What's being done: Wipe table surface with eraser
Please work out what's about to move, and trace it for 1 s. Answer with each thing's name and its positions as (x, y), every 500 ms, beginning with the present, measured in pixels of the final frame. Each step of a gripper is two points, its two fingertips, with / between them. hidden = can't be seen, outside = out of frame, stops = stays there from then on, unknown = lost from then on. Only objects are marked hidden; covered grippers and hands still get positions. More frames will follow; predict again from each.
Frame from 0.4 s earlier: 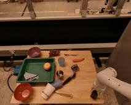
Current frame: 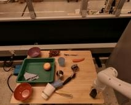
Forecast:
robot's right gripper: (93, 91)/(92, 90) (84, 87)/(83, 86) (76, 83)/(75, 83)

